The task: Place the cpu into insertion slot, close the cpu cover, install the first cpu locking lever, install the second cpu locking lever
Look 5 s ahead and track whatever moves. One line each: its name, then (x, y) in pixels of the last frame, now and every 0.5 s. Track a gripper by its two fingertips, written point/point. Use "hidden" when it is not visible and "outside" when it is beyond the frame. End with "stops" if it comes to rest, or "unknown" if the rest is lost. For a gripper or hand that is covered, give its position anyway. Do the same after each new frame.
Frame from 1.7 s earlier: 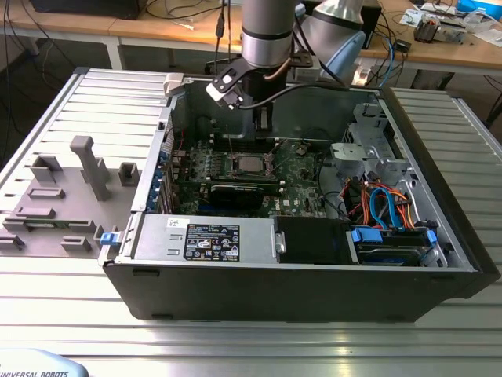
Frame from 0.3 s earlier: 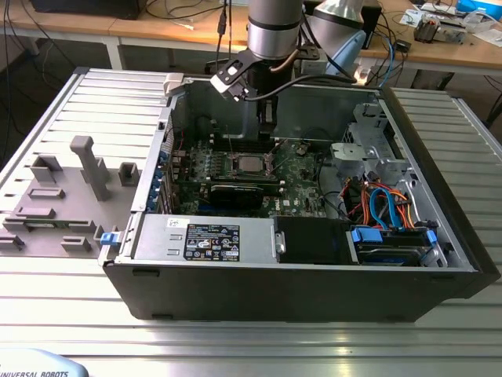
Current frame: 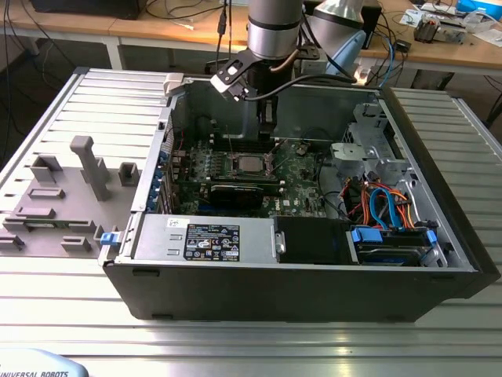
gripper: (263, 140)/(263, 140) (265, 140)/(265, 140) (266, 140)/(266, 140) (266, 140)/(266, 140) (266, 140)/(266, 140) (266, 140)/(266, 140) (269, 140)/(269, 140) (275, 140)/(275, 140) (280, 140)/(280, 140) (285, 141)/(285, 141) (294, 141)/(294, 141)

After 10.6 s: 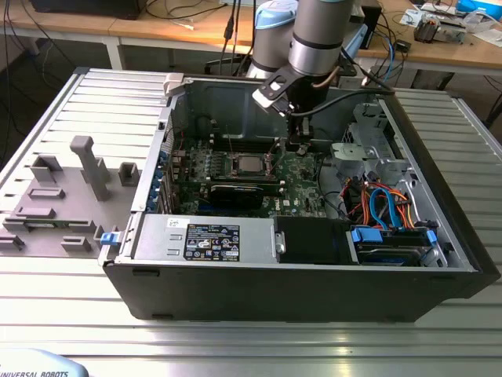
metal CPU socket cover: (275, 154) (274, 154) (273, 153) (272, 153) (272, 153) (272, 153) (271, 152) (270, 152) (269, 152) (267, 152) (262, 155)
gripper: (292, 150)/(292, 150) (290, 150)/(290, 150) (289, 150)/(289, 150) (288, 150)/(288, 150) (288, 150)/(288, 149) (287, 150)/(287, 149) (286, 150)/(286, 149) (284, 150)/(284, 149) (282, 149)/(282, 149) stops

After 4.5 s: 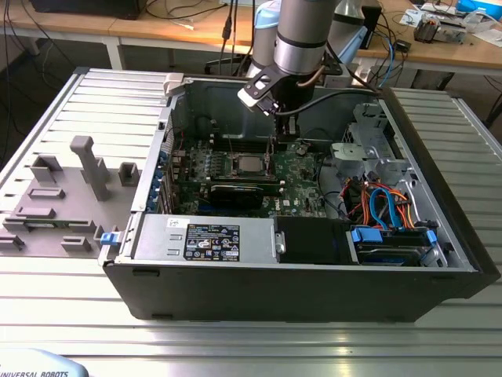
metal CPU socket cover: (267, 152) (262, 155) (256, 159) (251, 163) stops
gripper: (280, 149)/(280, 149) (279, 149)/(279, 149) (278, 149)/(278, 149) (277, 149)/(277, 149) (277, 149)/(277, 149) (276, 149)/(276, 149) (274, 149)/(274, 149) (271, 149)/(271, 149) (268, 149)/(268, 149) (266, 150)/(266, 149) (263, 150)/(263, 149)

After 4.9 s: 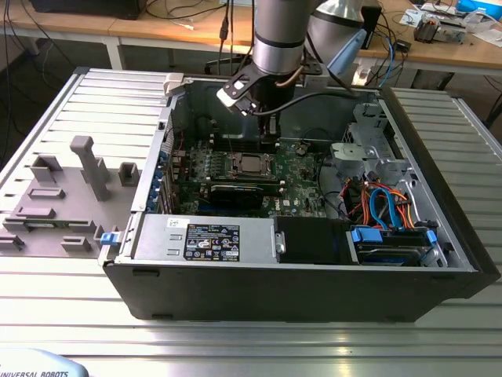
gripper: (263, 150)/(263, 149) (259, 150)/(259, 150) (257, 150)/(257, 150) (255, 150)/(255, 150) (245, 155)/(245, 155) (242, 159)/(242, 159) (241, 162)/(241, 162) (240, 165)/(240, 164) (240, 165)/(240, 165) (241, 164)/(241, 163) (245, 163)/(245, 163)

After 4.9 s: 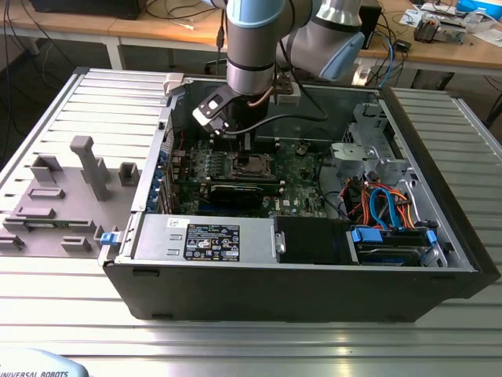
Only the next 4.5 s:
gripper: (243, 163)/(243, 163) (251, 163)/(251, 163) (252, 163)/(252, 163) (252, 163)/(252, 163) (252, 163)/(252, 163) (252, 163)/(252, 163) (252, 162)/(252, 162) (253, 159)/(253, 158) (253, 155)/(253, 155) (253, 151)/(253, 151)

